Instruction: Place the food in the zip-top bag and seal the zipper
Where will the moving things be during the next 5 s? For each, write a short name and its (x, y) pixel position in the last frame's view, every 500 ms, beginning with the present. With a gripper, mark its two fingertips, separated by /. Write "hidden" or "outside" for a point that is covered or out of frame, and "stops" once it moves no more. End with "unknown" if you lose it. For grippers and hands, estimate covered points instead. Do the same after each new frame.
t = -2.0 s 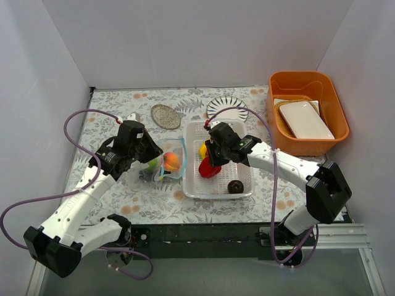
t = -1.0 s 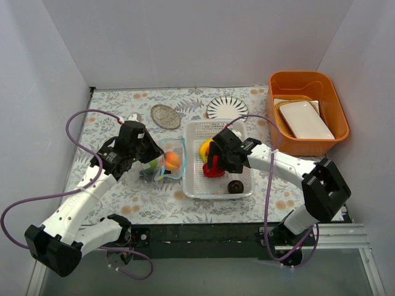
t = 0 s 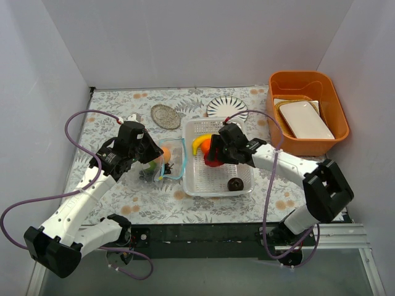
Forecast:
red bell pepper: (214, 158) (191, 153) (174, 157) (167, 162) (165, 163) (164, 162) (158, 156) (152, 151) (144, 144) (146, 144) (125, 155)
clear zip-top bag: (159, 162) (159, 162) (158, 162) (157, 163) (156, 163) (156, 161) (155, 149) (154, 138) (146, 134) (145, 141) (130, 156)
peach: (162, 155) (162, 155) (161, 154) (160, 155) (159, 155) (159, 153) (159, 146) (159, 138) hidden hidden (113, 174)
smooth light green fruit: (149, 165) (149, 165) (149, 165) (147, 163) (146, 163) (148, 161) (160, 150) (172, 139) (162, 134) (161, 141) (128, 169)
dark grape bunch: (150, 174) (150, 174) (149, 174) (147, 175) (147, 175) (148, 173) (158, 163) (167, 152) (158, 150) (157, 158) (122, 180)
robot's left gripper: (161, 151)/(162, 151) (161, 151)/(162, 151) (162, 151)/(163, 150) (155, 149)/(156, 148) (152, 147)/(153, 146) (153, 146)/(154, 146) (153, 146)/(154, 146) (137, 142)/(138, 141) (117, 135)/(119, 134) (113, 142)/(115, 141) (112, 135)/(114, 134)
robot's right gripper: (208, 158)/(223, 160) (191, 155)/(204, 154) (170, 161)/(182, 158) (162, 161)/(176, 154) (184, 151)/(198, 146) (185, 160)/(192, 158) (184, 160)/(184, 160) (164, 133)/(164, 133) (153, 138)/(153, 138) (154, 136)/(154, 136) (159, 147)/(159, 147)

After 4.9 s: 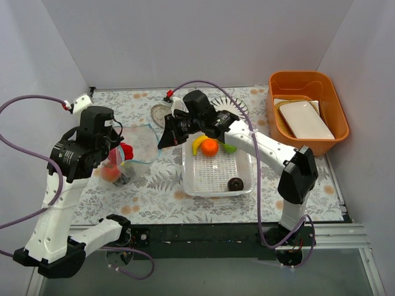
red bell pepper: (122, 154) (145, 166) (145, 166) (145, 165) (146, 165) stops
orange: (209, 147) (209, 147) (209, 147) (209, 147) (209, 147) (209, 147) (209, 149) (210, 154) (199, 154) (173, 157) (165, 166)
clear zip-top bag: (128, 155) (144, 166) (145, 165) (146, 165) (148, 166) (148, 166) stops
peach: (110, 173) (129, 181) (129, 180) (128, 180) (130, 180) (130, 180) (130, 180) (131, 180) (131, 180) (134, 179) (135, 179)
dark grape bunch: (121, 179) (130, 186) (131, 185) (132, 184) (133, 183) (133, 183) (133, 183) (133, 183) stops
robot's left gripper: (112, 135)/(113, 134) (140, 158)/(141, 157) (148, 152)/(149, 151) (150, 151)/(151, 150) (149, 150)/(150, 150) (149, 150)/(150, 150) (149, 150)/(150, 150) (151, 151)/(152, 150) stops
robot's right gripper: (158, 146)/(158, 146) (170, 159)/(170, 159) (180, 143)/(194, 138) (206, 146)/(222, 144) (204, 145)/(221, 142) (202, 147)/(218, 143) (203, 147)/(216, 144) (205, 151)/(219, 149) (192, 151)/(205, 148) (164, 155)/(175, 151) (164, 151)/(180, 146)

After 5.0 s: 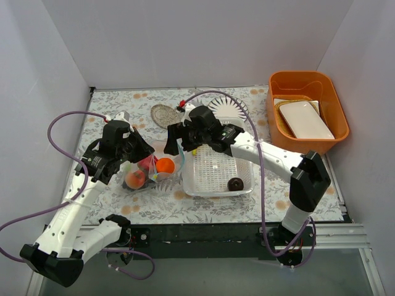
dark purple round fruit: (235, 184) (235, 184) (235, 184) (235, 184) (233, 184) (225, 179) (214, 169) (210, 162) (210, 163) (213, 163) (194, 151)
robot's right gripper: (165, 150)/(181, 144) (201, 140)/(220, 137) (216, 158)/(234, 152) (223, 181)/(240, 174) (225, 189)/(240, 181) (221, 183)/(232, 178) (208, 170)/(219, 165) (204, 168)/(219, 162) (201, 160)/(216, 154) (207, 164)/(218, 160) (187, 150)/(199, 147)

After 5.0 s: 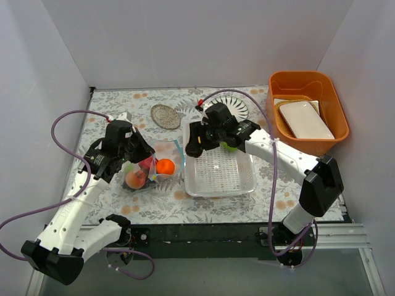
dark purple round fruit: (194, 150) (165, 156) (161, 165) (156, 161) (152, 161) stops
bumpy green round fruit: (231, 144) hidden (231, 144) hidden hidden (231, 144) (231, 144) (230, 145) (227, 148) (221, 155) (221, 158)
robot's right gripper: (187, 150)/(199, 147) (159, 155)/(169, 153) (151, 164)/(162, 162) (155, 161)/(167, 154) (170, 158)/(177, 155) (211, 139)/(229, 137) (220, 139)/(238, 134) (221, 143)/(238, 138) (221, 144)/(235, 140) (211, 156)/(226, 151) (211, 159)/(228, 152)

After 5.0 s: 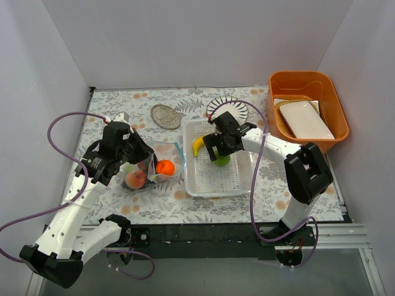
bumpy green round fruit: (222, 158) (222, 158) (221, 158) (196, 158) (170, 162) (155, 166) (151, 168) (152, 169) (151, 169) (145, 171) (145, 172)
robot's right gripper: (211, 159)/(228, 152) (213, 158)/(229, 152) (213, 158)/(227, 153) (192, 153)/(205, 149) (164, 163)/(175, 159) (150, 162)/(159, 159) (145, 169)/(155, 166) (155, 160)/(161, 158) (164, 166)/(164, 166) (152, 170)/(153, 169) (155, 167)/(157, 166)

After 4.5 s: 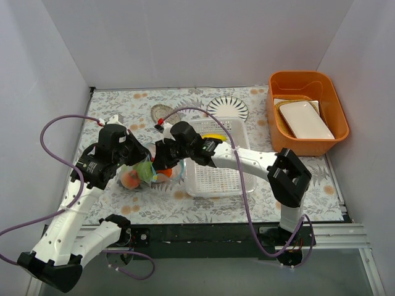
yellow banana: (208, 141) hidden hidden (208, 142) (208, 143) (207, 144) (207, 147) (210, 155) stops
robot's right gripper: (151, 168)/(152, 168) (155, 167)/(157, 166) (181, 158)/(192, 155) (205, 143)/(220, 143) (196, 140)/(209, 140) (195, 145)/(208, 145) (196, 148)/(202, 148) (202, 162)/(210, 160) (201, 164)/(215, 161) (209, 167)/(212, 166) (210, 164)/(210, 164)

